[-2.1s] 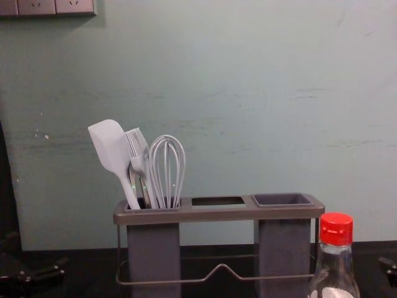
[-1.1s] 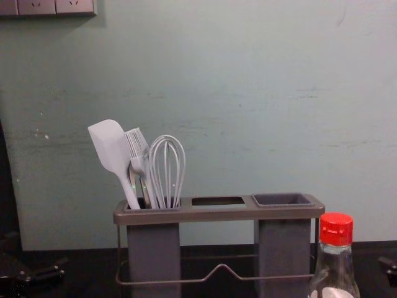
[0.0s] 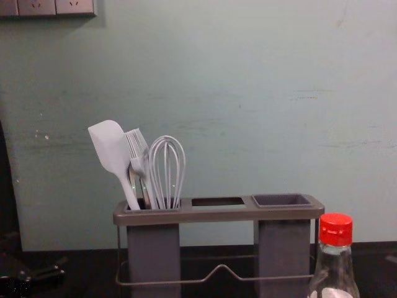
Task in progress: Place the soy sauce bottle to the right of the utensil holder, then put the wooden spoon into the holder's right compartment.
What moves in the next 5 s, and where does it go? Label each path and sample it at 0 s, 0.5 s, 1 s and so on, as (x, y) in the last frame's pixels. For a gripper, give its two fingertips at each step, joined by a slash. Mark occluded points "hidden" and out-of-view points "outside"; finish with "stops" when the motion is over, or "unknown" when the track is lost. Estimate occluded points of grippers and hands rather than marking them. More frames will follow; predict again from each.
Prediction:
soy sauce bottle with red cap: (335, 262) (335, 262) (335, 262) (335, 262) (335, 262) (335, 262) (336, 262) (355, 259) (374, 257) (387, 252) (381, 247)
robot's right gripper: (391, 269)/outside (342, 257)/(386, 227) (302, 248)/(346, 222) (299, 241)/(344, 218) (297, 240)/(342, 217) (299, 236)/(332, 219) (309, 235)/(326, 226) (312, 230)/(329, 220) (343, 224)/(356, 214) (374, 211)/(386, 203) (363, 199)/(376, 192)

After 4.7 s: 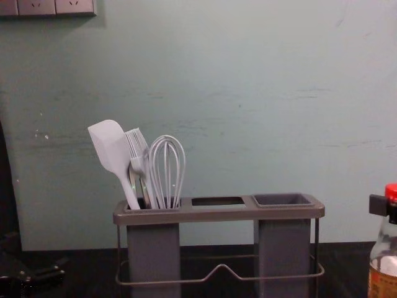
soy sauce bottle with red cap: (391, 249) (375, 246) (364, 245) (358, 246) (354, 247) (352, 250) stops
robot's right gripper: (374, 205)/(386, 197) (355, 197)/(368, 190) (343, 197)/(357, 191) (338, 197)/(352, 191) (335, 199)/(349, 194) (330, 198)/(356, 188) (349, 201)/(385, 185) (369, 214)/outside (356, 266)/(387, 233) outside/(333, 281) outside

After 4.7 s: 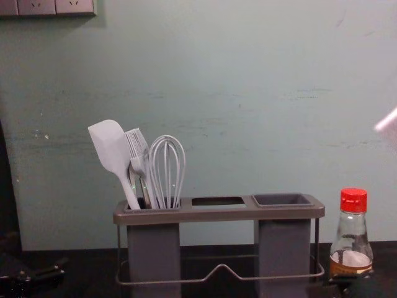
wooden spoon: hidden hidden hidden hidden hidden hidden hidden hidden hidden (206, 289) (249, 258)
robot's right gripper: outside/(312, 294) outside outside outside outside outside outside outside outside outside (228, 261)/(255, 234)

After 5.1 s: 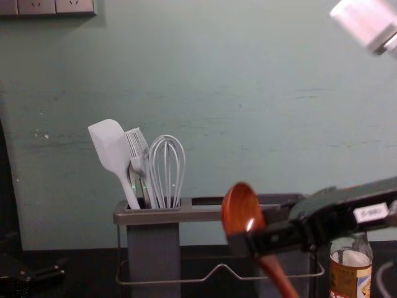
wooden spoon: (259, 250) (287, 197) (291, 127) (280, 95) (270, 89) (265, 130) (267, 163) (269, 179) (270, 185) (266, 191) (263, 194)
robot's right gripper: (233, 247)/(261, 222) (256, 171)/(286, 154) (267, 97)/(299, 89) (255, 62)/(289, 55) (245, 57)/(280, 51) (241, 100)/(275, 92) (244, 133)/(276, 125) (243, 155)/(274, 146) (250, 162)/(281, 153) (257, 167)/(290, 157) (261, 160)/(301, 150)

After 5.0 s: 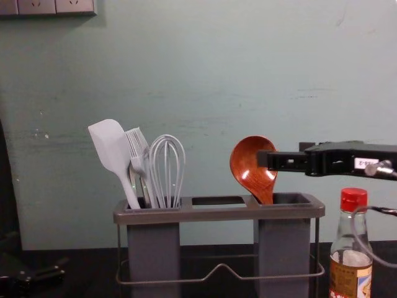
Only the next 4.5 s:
robot's right gripper: (261, 160)/(301, 150) (309, 179)/(351, 167) (389, 246)/outside outside (377, 224)/outside (370, 226)/outside (366, 243)/outside (367, 240)/outside (370, 240)/outside (370, 240)/outside

